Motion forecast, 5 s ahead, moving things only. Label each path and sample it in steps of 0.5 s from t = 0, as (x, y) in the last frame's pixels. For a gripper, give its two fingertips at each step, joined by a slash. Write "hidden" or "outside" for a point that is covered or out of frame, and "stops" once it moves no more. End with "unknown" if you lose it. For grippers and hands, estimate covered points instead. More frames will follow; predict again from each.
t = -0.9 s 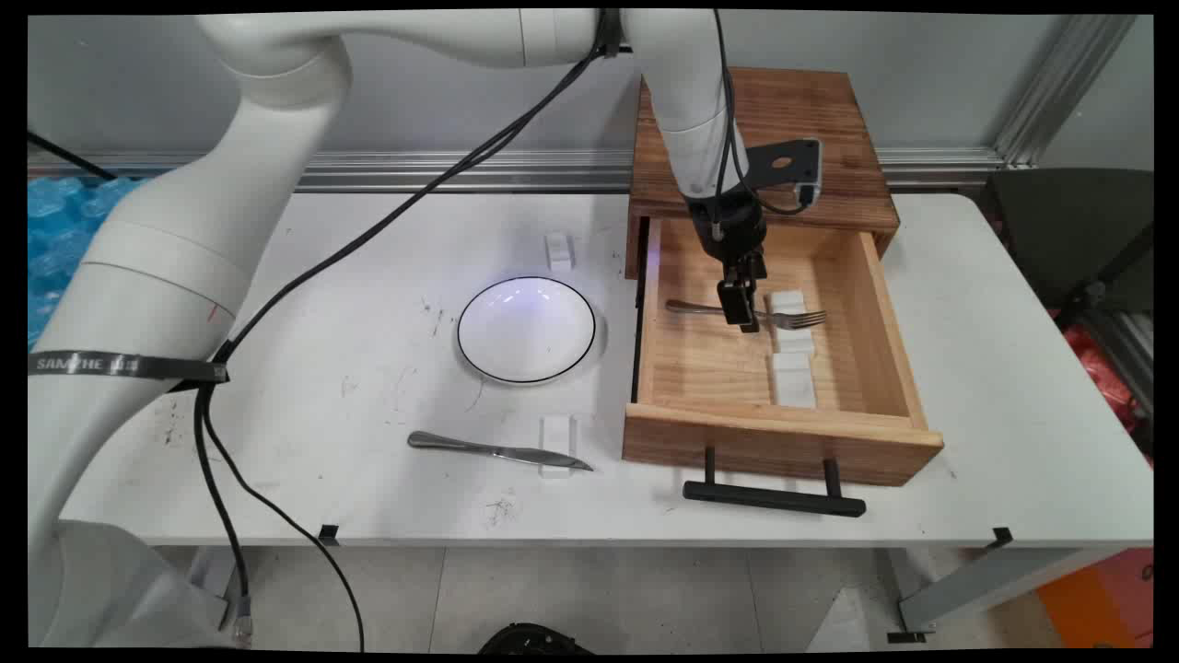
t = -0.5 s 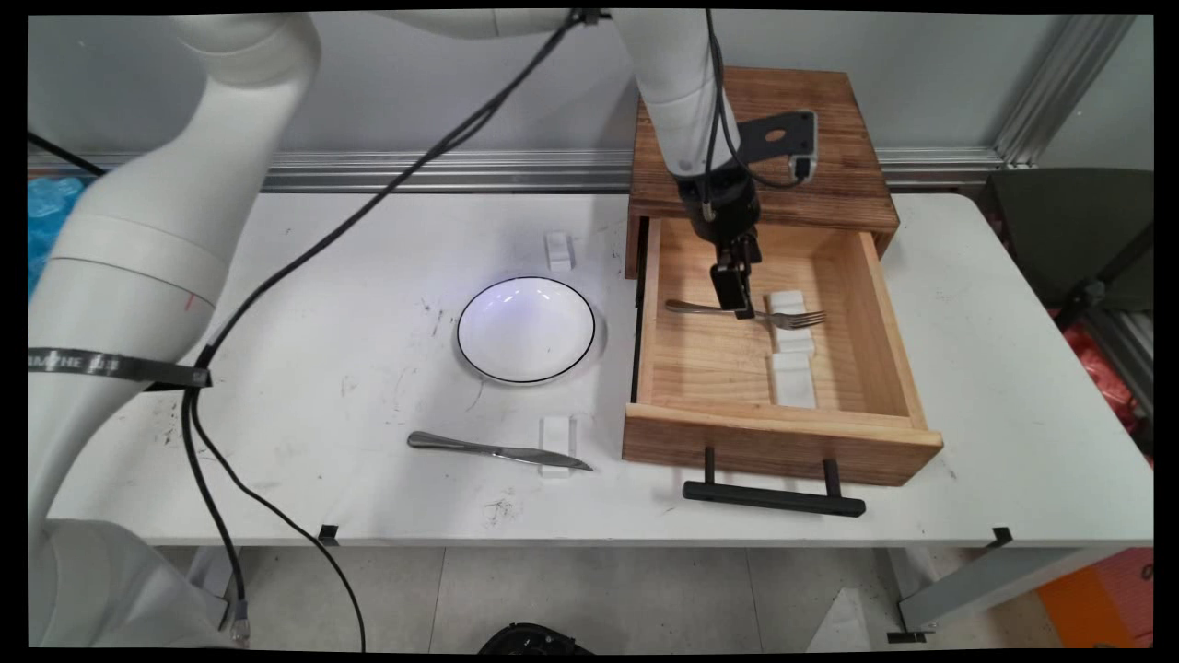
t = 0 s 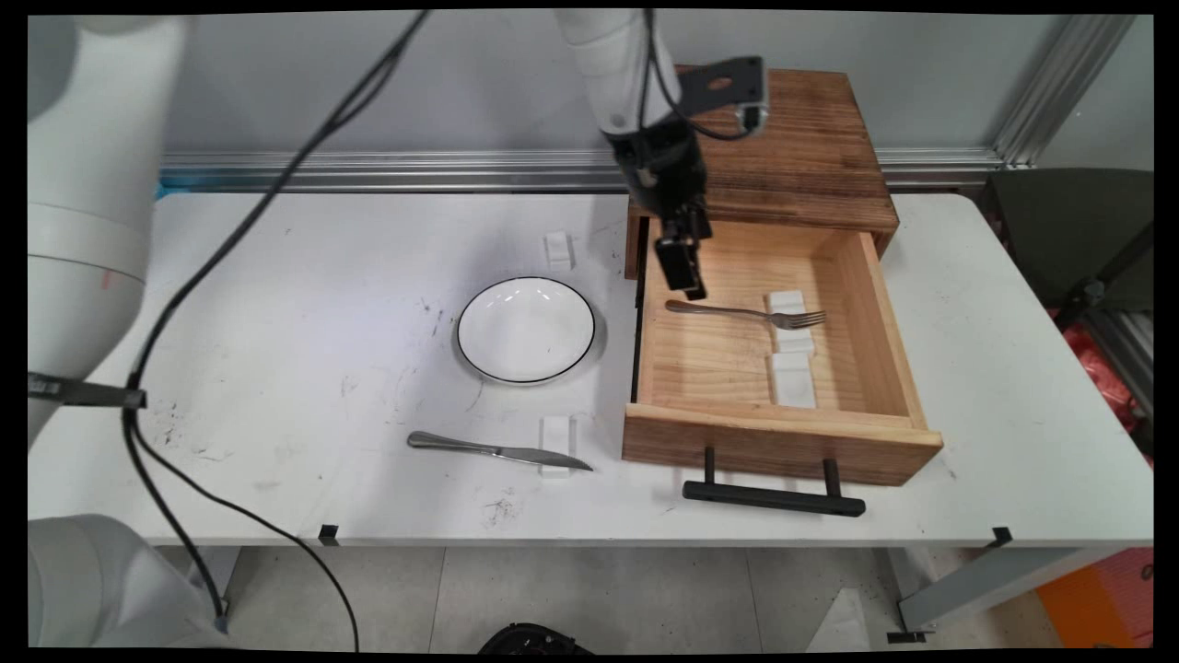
black two-finger gripper: (696, 296)/(704, 234) (605, 298)/(616, 232) (499, 328)/(521, 258) (427, 378)/(458, 304) (406, 423)/(440, 351) (426, 455)/(458, 384) (454, 470)/(480, 400) (470, 472)/(491, 408) (481, 467)/(497, 420) (486, 457)/(493, 435) (476, 446)/(481, 435)

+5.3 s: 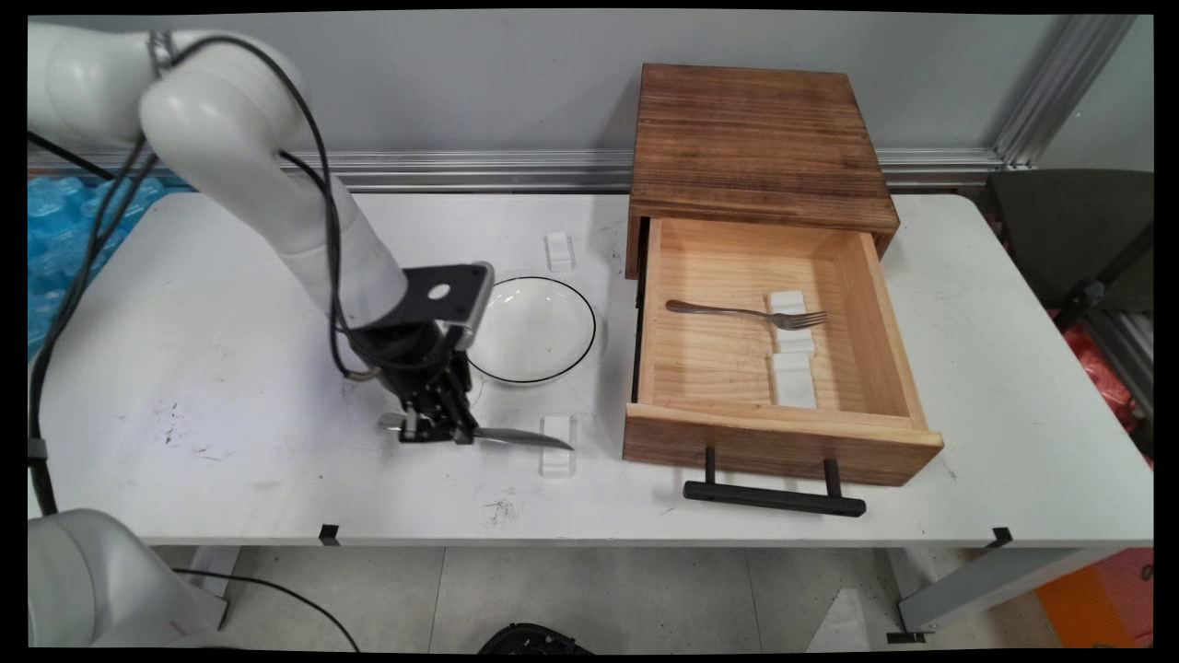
silver table knife: (475, 433) (437, 378) (469, 328) (541, 284) (674, 291) (761, 308) (761, 337) (761, 349) (760, 356) (759, 362) (757, 374)
black two-finger gripper: (464, 438)/(470, 427) (426, 383)/(433, 371) (456, 336)/(462, 322) (526, 295)/(530, 280) (652, 302)/(654, 287) (738, 319)/(740, 305) (746, 344)/(748, 331) (746, 355)/(748, 342) (747, 361)/(748, 349) (748, 368)/(748, 357) (749, 381)/(750, 361)

